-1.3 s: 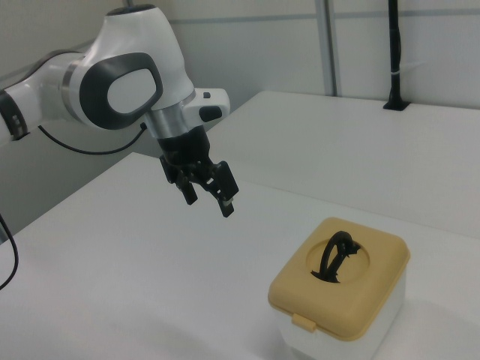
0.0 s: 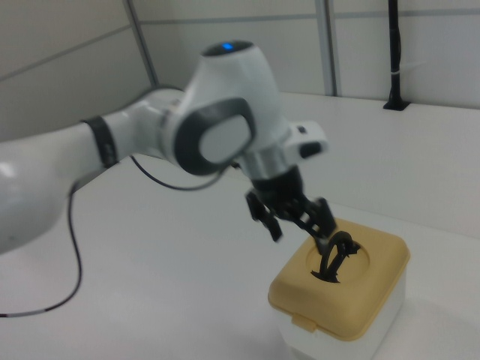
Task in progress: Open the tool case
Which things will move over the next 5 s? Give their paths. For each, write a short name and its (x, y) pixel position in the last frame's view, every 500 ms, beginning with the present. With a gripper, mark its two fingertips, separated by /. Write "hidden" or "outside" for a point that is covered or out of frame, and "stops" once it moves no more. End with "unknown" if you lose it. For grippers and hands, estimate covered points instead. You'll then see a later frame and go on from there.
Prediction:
tan case lid with black handle: (339, 277) (339, 277) (339, 277) (339, 276) (340, 274) (291, 247) (249, 230) (229, 248) (209, 267) (208, 270) (209, 271)
gripper: (322, 250)/(280, 238) (369, 273)/(326, 262) (360, 261)/(326, 251) (338, 254)/(330, 251) (335, 251)/(331, 249) (311, 218)/(307, 217) (237, 205)/(233, 204) (208, 227)/(204, 226) (205, 248)/(202, 247) (201, 252)/(197, 251) (212, 250)/(198, 246)

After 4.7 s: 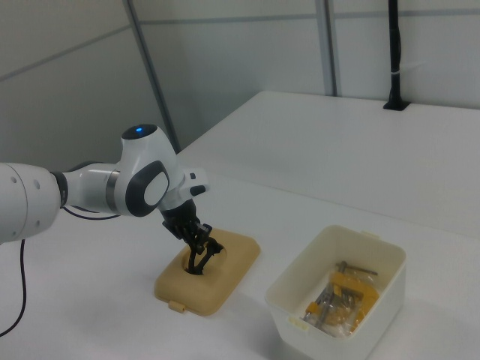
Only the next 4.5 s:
gripper: (201, 252)/(197, 251) (222, 240)/(201, 233) (240, 210)/(208, 201) (243, 205)/(210, 196) (241, 207)/(205, 199) (242, 207)/(205, 197) (242, 207)/(205, 196) (241, 207)/(204, 195) stops

